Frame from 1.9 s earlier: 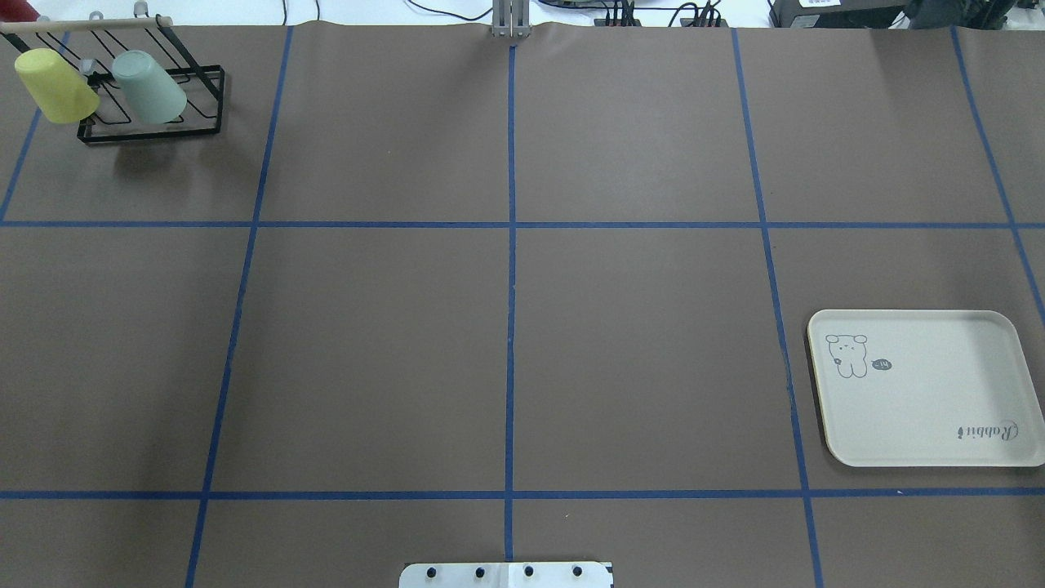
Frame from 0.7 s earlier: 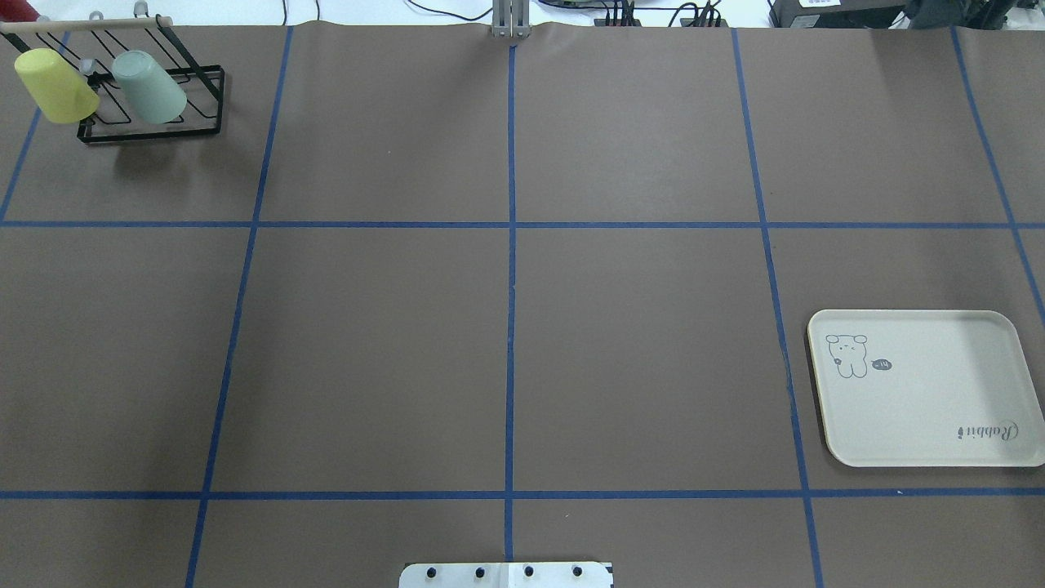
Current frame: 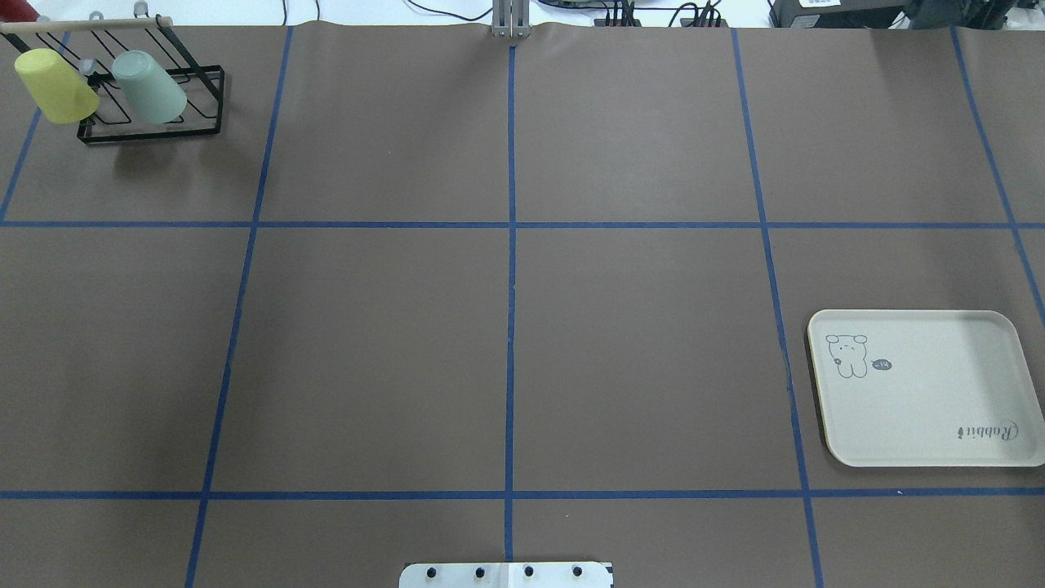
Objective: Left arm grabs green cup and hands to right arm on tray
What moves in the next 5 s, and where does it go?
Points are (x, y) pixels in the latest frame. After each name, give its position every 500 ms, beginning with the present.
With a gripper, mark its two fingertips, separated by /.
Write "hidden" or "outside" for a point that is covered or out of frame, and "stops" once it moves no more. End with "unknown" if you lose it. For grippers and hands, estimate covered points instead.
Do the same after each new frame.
robot's left gripper: outside outside outside/(7, 75) (35, 40)/(97, 43) (92, 50)/(153, 56) (107, 58)/(167, 66) (118, 63)/(177, 72) (122, 69)/(181, 79) (120, 71)/(179, 81) stops
robot's right gripper: outside outside (1012, 155)/outside (990, 157)/(1043, 141) stops

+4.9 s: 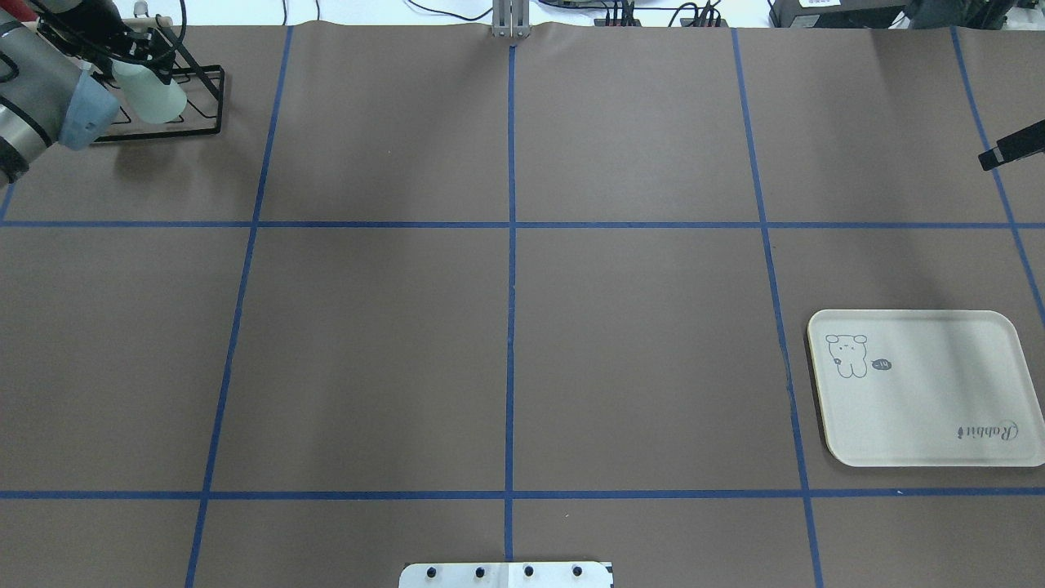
pale green cup: (149, 87) (143, 82) (134, 65) (126, 46) (105, 47) (94, 53) (121, 53) (181, 55) (272, 75) (342, 106) (379, 139)
robot's left gripper: (120, 71)/(173, 80) (119, 66)/(161, 72) (111, 45)/(153, 51) (99, 27)/(141, 31) (66, 25)/(112, 31) (54, 39)/(102, 44) (86, 33)/(131, 27) (152, 44)/(192, 26) (239, 76)/(272, 47) (308, 111)/(333, 70) (360, 166)/(385, 119)
robot's right gripper: (985, 162)/(1040, 146) (985, 162)/(1040, 146) (985, 162)/(1040, 146) (985, 163)/(1040, 146) (985, 163)/(1040, 147) (981, 161)/(1036, 146) (925, 147)/(979, 137) (821, 138)/(872, 140) (763, 138)/(806, 152) (724, 147)/(756, 171) (667, 170)/(683, 201)

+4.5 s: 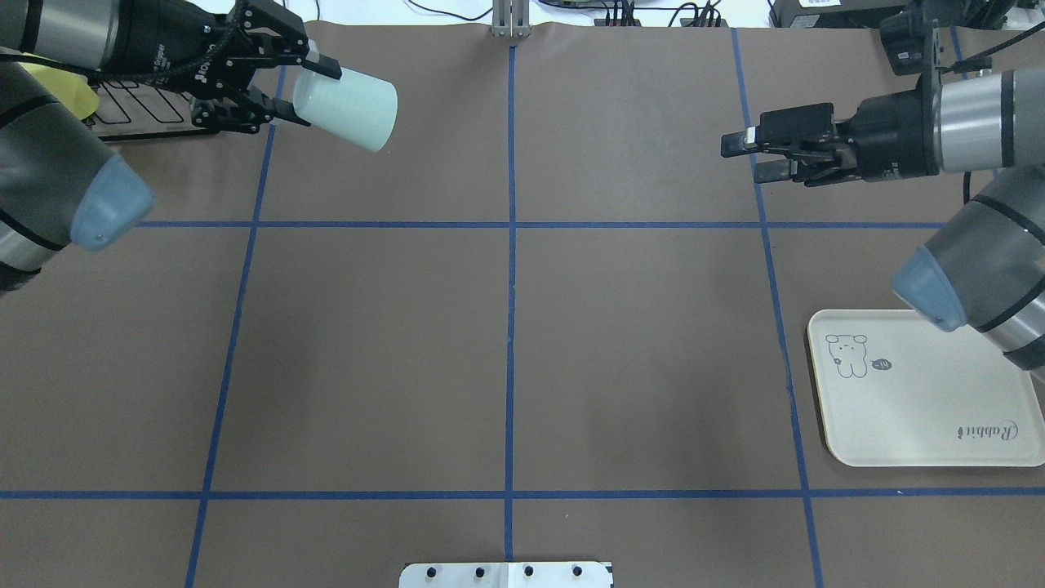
pale green cup: (345, 108) (381, 141) (417, 174) (453, 207) (474, 225) (494, 243) (503, 252) (510, 259) stops
robot's left gripper: (310, 113)/(335, 71) (362, 169)/(387, 121) (394, 212)/(420, 162) (411, 221)/(436, 166) (425, 228)/(447, 169) (449, 254)/(473, 196) (465, 271)/(491, 215) stops
robot's right gripper: (722, 148)/(753, 172) (664, 171)/(680, 202) (598, 140)/(601, 189) (571, 171)/(552, 223) (573, 185)/(545, 237) (564, 194)/(535, 247) (552, 198)/(523, 250) (538, 214)/(514, 260) (525, 221)/(510, 250) stops

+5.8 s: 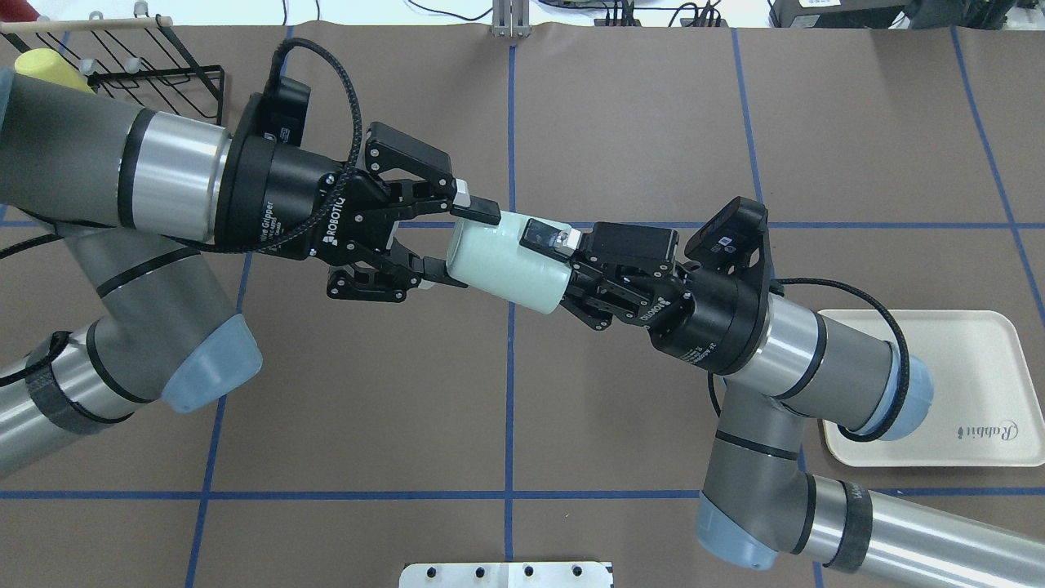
pale green cup: (511, 261) (516, 269) (518, 268) (522, 274) (549, 267) (590, 221) (618, 193) (717, 145) (829, 144) (896, 170) (939, 216)
robot's left gripper: (467, 273)/(493, 217) (455, 280)/(491, 198) (458, 274)/(495, 189) (449, 258)/(484, 171) (427, 231)/(459, 143) (349, 210)/(382, 144) (253, 163)/(292, 121) (110, 111)/(154, 94) outside/(23, 117) outside outside
robot's right gripper: (522, 231)/(514, 247) (521, 233)/(515, 246) (521, 243)/(519, 247) (531, 244)/(529, 247) (561, 238)/(560, 240) (589, 198)/(588, 201) (649, 148)/(650, 150) (737, 108)/(739, 111) (827, 129)/(830, 130) (875, 166)/(878, 166) (916, 201)/(919, 200)

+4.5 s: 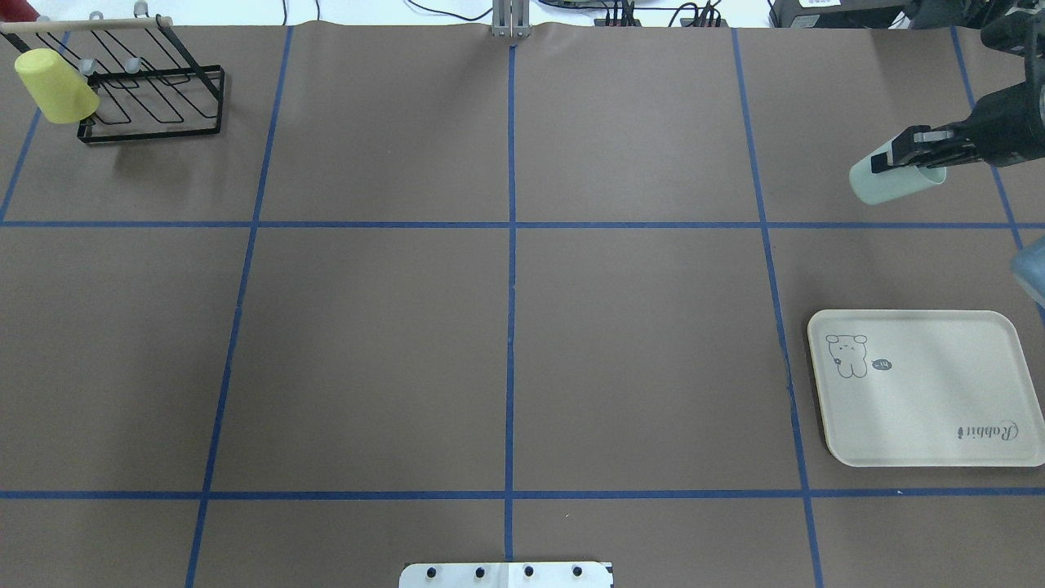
pale green cup: (898, 172) (941, 218) (980, 266) (980, 308) (973, 333) (957, 348) (944, 354) stops
robot's right gripper: (877, 168)/(880, 168) (918, 202)/(921, 202) (947, 269)/(950, 268) (948, 324)/(951, 323) (933, 349)/(937, 348) (917, 359)/(943, 350) (904, 348)/(966, 329) (942, 312)/(1007, 292) (1038, 265)/outside outside outside

